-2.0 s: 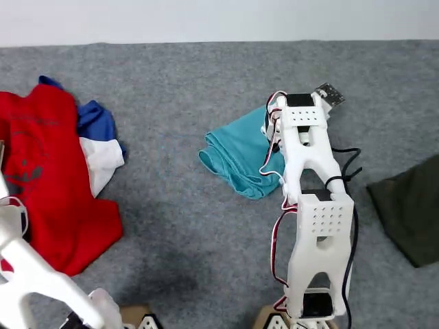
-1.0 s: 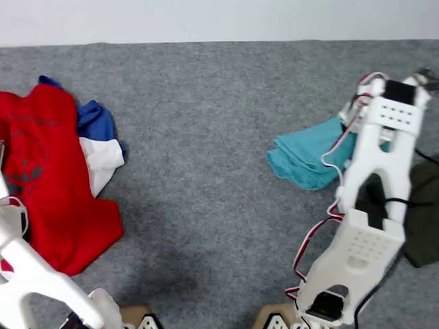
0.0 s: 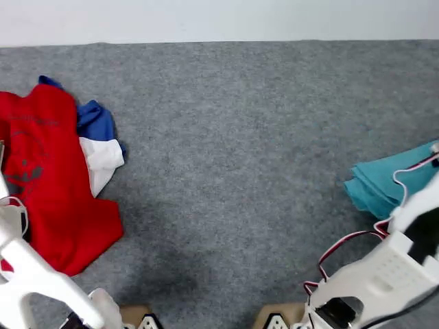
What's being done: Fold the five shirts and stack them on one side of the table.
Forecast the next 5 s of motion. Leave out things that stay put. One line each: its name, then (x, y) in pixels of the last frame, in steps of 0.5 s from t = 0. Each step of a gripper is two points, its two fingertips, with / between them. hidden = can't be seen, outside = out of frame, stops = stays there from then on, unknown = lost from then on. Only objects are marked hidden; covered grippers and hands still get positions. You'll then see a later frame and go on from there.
teal folded shirt: (407, 180) (428, 193) (429, 205) (429, 205) (426, 205) (420, 207) stops
left gripper: (23, 243)/(10, 242) (23, 243)/(10, 242) (23, 243)/(10, 242) (24, 243)/(10, 242) (25, 244)/(11, 243) (25, 244)/(11, 243) (25, 244)/(11, 243) (27, 245)/(12, 244) (40, 244)/(26, 243) (61, 242)/(49, 241) (82, 240)/(72, 239)
right gripper: (433, 167)/(438, 172) outside outside outside outside (405, 207)/(420, 212) outside outside outside outside (393, 227)/(405, 232)

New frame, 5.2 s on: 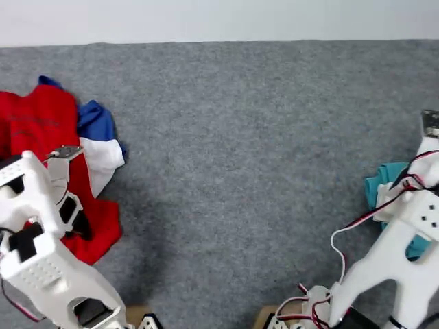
red printed shirt: (48, 182) (59, 170) (76, 169) (97, 177) (119, 181) (143, 171) (167, 162) (171, 160) stops
left gripper: (90, 239)/(81, 238) (111, 196)/(104, 196) (138, 191)/(132, 192) (168, 213)/(162, 213) (196, 220)/(190, 219) (216, 164)/(205, 166) (236, 108)/(220, 113) outside outside outside outside
right gripper: (393, 227)/(405, 232) (393, 227)/(405, 232) (393, 227)/(404, 233) (392, 228)/(404, 233) (391, 229)/(403, 234) (388, 231)/(400, 237) (384, 234)/(398, 240) (321, 229)/(336, 235) (242, 223)/(258, 228) (163, 217)/(181, 221) (128, 219)/(146, 220)

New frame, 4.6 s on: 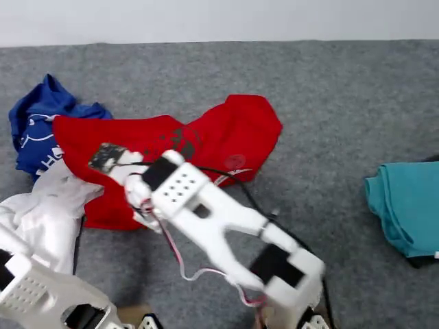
red printed shirt: (171, 160) (171, 160) (175, 159) (181, 158) (191, 175) (195, 181) (195, 180) (196, 180) (197, 180) (198, 180) (201, 178)
left gripper: outside outside outside outside (71, 178)/(49, 178) (75, 186)/(55, 188) (87, 198)/(69, 204) (104, 205)/(89, 212) (112, 206)/(102, 211) (108, 207)/(102, 210) (109, 192)/(104, 195)
right gripper: (147, 216)/(166, 220) (123, 220)/(141, 220) (129, 212)/(143, 211) (156, 194)/(163, 194) (193, 234)/(200, 233) (213, 244)/(220, 243) (217, 241)/(224, 239) (216, 240)/(223, 239) (216, 239)/(223, 238) (221, 235)/(228, 234) (227, 229)/(234, 227)

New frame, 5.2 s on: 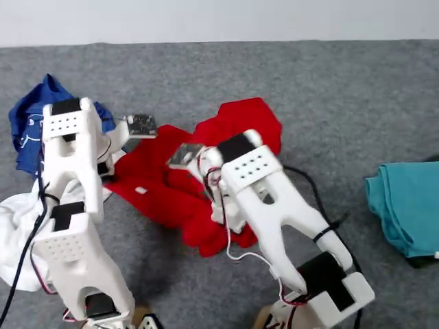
red printed shirt: (202, 176) (215, 162) (225, 147) (220, 174) (225, 186) (224, 176) (229, 171) (232, 157) (234, 136) (239, 140) (247, 156)
left gripper: (110, 180)/(105, 183) (126, 145)/(121, 147) (106, 95)/(101, 95) (51, 111)/(44, 107) (33, 149)/(25, 146) (54, 131)/(46, 128) (98, 115)/(91, 112) (126, 89)/(120, 87) (135, 53)/(129, 51) (142, 83)/(136, 81) (147, 142)/(141, 142)
right gripper: (228, 227)/(235, 225) (270, 196)/(276, 194) (333, 160)/(340, 157) (377, 152)/(387, 148) (405, 150)/(417, 146) (384, 127)/(394, 123) (346, 114)/(353, 111) (324, 90)/(331, 87) (310, 64)/(317, 61) (308, 83)/(314, 81) (312, 126)/(319, 123)

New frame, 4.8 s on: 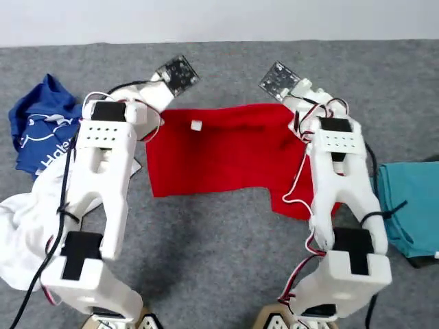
red printed shirt: (244, 152) (250, 161) (248, 156) (240, 140) (247, 153) (252, 156) (255, 158) stops
left gripper: (146, 126)/(141, 125) (148, 167)/(142, 168) (154, 151)/(147, 151) (146, 80)/(140, 79) (151, 136)/(145, 136) (156, 166)/(150, 168) (161, 178)/(151, 180) (154, 163)/(144, 166) (145, 149)/(135, 152) (139, 144)/(130, 146) (139, 146)/(131, 148)
right gripper: (311, 113)/(318, 110) (314, 145)/(321, 143) (315, 132)/(322, 130) (310, 89)/(317, 86) (310, 122)/(317, 119) (316, 135)/(323, 132) (318, 147)/(326, 144) (318, 156)/(328, 152) (320, 166)/(332, 162) (318, 170)/(330, 168) (297, 146)/(309, 143)

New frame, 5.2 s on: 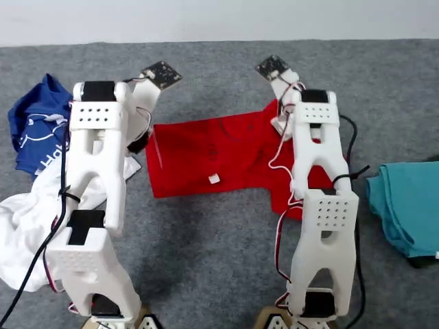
left gripper: (139, 149)/(131, 151) (145, 154)/(137, 154) (147, 155)/(141, 155) (147, 155)/(141, 155) (147, 155)/(141, 155) (147, 155)/(141, 155) (148, 155)/(141, 155) (150, 155)/(143, 155) (156, 156)/(149, 156) (158, 158)/(151, 158) (159, 160)/(152, 159)
right gripper: (289, 138)/(301, 136) (284, 140)/(296, 138) (271, 154)/(283, 152) (270, 152)/(282, 151) (263, 157)/(275, 156) (261, 160)/(273, 159) (283, 152)/(293, 151) (305, 183)/(314, 183) (325, 212)/(334, 213) (337, 216)/(346, 217) (348, 213)/(356, 216)

